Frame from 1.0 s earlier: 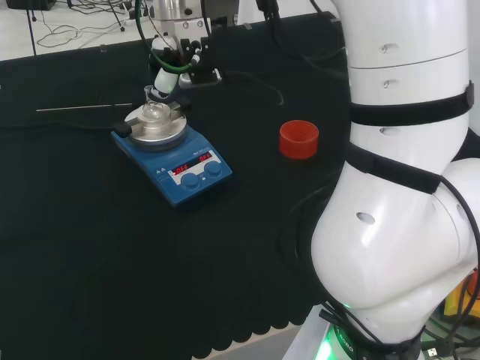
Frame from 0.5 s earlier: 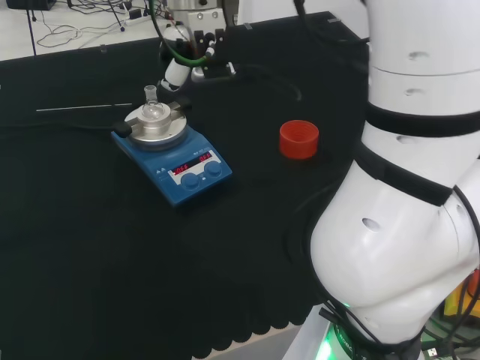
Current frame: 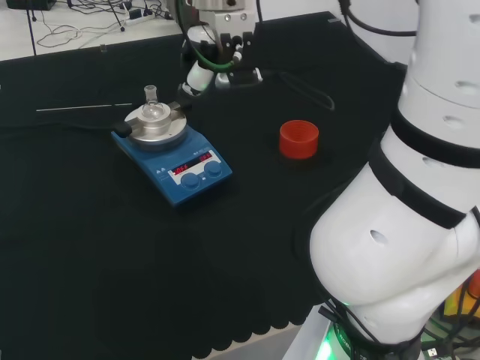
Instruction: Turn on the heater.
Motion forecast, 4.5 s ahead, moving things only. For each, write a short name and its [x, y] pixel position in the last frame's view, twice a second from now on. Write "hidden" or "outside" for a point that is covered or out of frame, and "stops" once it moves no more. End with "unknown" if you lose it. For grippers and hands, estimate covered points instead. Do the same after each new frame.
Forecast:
robot's hand: [185, 81] [203, 110] [224, 150] [228, 153] [220, 163] [215, 172] [210, 179] [215, 178] [217, 180] [217, 183]

